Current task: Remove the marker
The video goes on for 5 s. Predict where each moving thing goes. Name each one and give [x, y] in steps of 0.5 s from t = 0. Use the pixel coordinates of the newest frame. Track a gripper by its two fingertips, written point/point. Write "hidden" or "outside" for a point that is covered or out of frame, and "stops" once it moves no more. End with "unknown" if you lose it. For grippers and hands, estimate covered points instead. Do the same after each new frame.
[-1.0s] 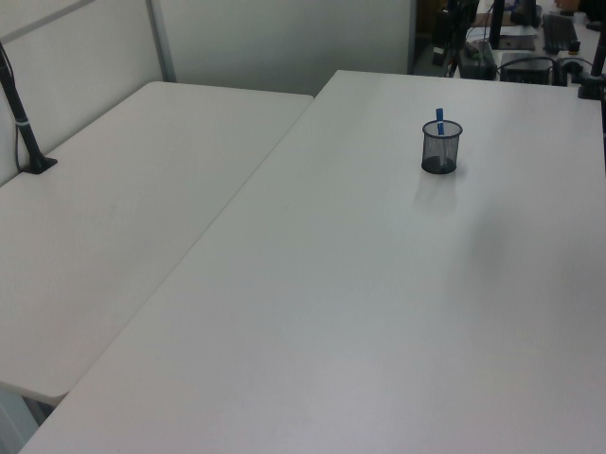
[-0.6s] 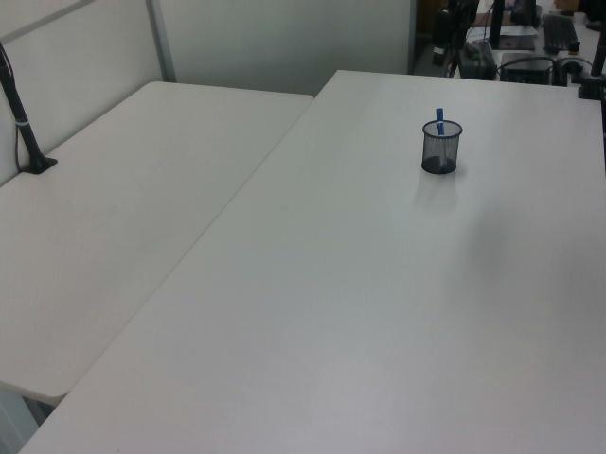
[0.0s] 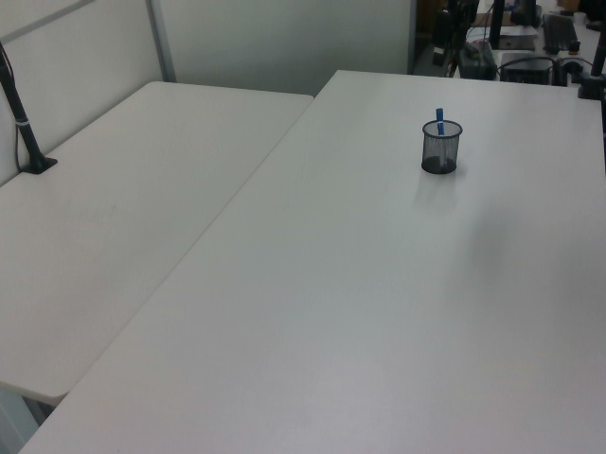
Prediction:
blue and white marker: [441, 138] [441, 138] [441, 138] [441, 138] [441, 138] [441, 138] [442, 137] [442, 126] [439, 78] [448, 100] [444, 167]
gripper: [456, 49]/[438, 64] [466, 47]/[453, 63] [468, 54]/[454, 70] [472, 72]/[446, 86] [462, 97]/[432, 105] [453, 109]/[430, 113] [442, 114]/[435, 115] [440, 104]/[433, 105] [440, 50]/[433, 50] [432, 75]/[427, 78] [421, 147]/[419, 151]

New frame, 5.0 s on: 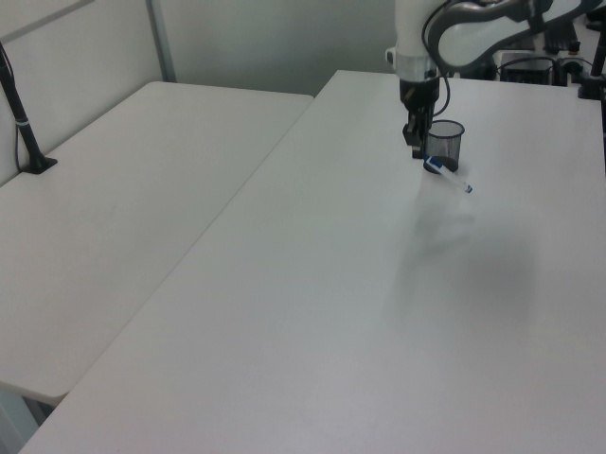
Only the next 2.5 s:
blue and white marker: [444, 171] [429, 199] [424, 211] stops
gripper: [421, 151]/[418, 155] [403, 187]/[401, 191] [402, 184]/[395, 199] [406, 146]/[391, 167] [445, 77]/[428, 98] [476, 50]/[456, 65]

